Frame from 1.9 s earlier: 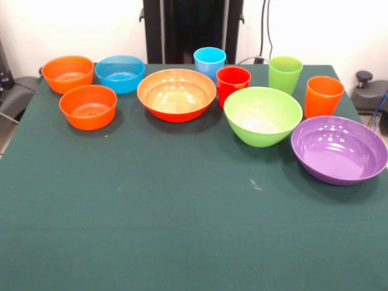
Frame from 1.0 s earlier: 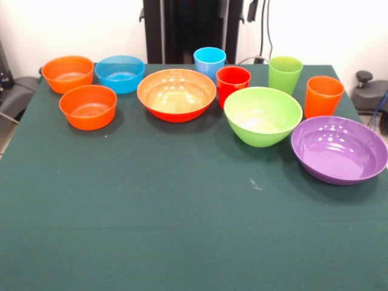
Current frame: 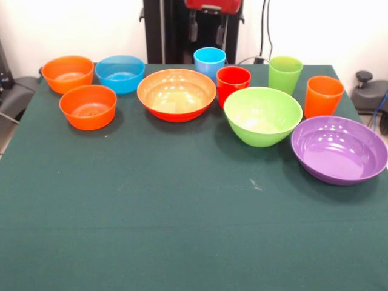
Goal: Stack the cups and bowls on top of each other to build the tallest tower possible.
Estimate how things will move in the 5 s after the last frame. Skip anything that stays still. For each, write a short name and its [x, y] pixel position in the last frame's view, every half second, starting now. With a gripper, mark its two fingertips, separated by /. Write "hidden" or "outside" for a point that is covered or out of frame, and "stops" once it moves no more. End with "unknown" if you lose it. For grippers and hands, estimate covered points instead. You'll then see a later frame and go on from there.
gripper: [218, 43]/[198, 41] [202, 59]/[182, 57] [198, 75]/[178, 74] [197, 94]/[178, 95] [202, 102]/[183, 104] [205, 103]/[186, 106] [208, 105]/[189, 108] [211, 104]/[191, 108] [187, 95]/[165, 97] [162, 91]/[140, 93] [152, 87]/[129, 89]

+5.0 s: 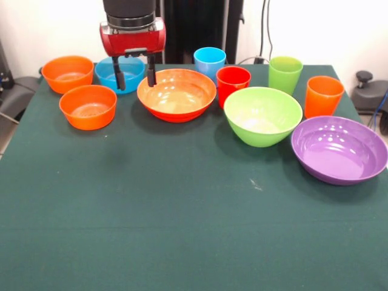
gripper: [151, 86]/[129, 89] [157, 82]/[133, 85] [186, 72]/[163, 75] [227, 68]/[206, 73] [236, 71]/[216, 76] [229, 74]/[209, 79] [236, 88]/[217, 93] [255, 98]/[237, 104] [247, 101]/[229, 106] [237, 104]/[219, 109] [230, 109]/[212, 114]

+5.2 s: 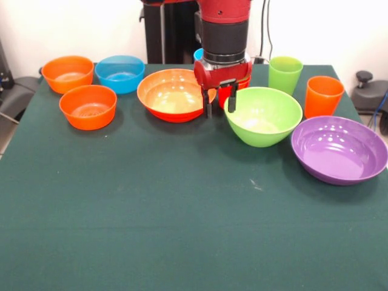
green bowl: [263, 116] [263, 116] [263, 116] [261, 115] [250, 102] [250, 102] [253, 102] [259, 102] [268, 104] [283, 110] [284, 110]
gripper: [232, 112]/[214, 117] [234, 116]/[217, 121] [233, 118]/[216, 123] [234, 121]/[218, 126] [237, 122]/[221, 127] [237, 122]/[221, 127] [238, 121]/[225, 126] [239, 120]/[227, 124] [246, 119]/[238, 121] [253, 117]/[250, 118] [264, 115]/[250, 120]

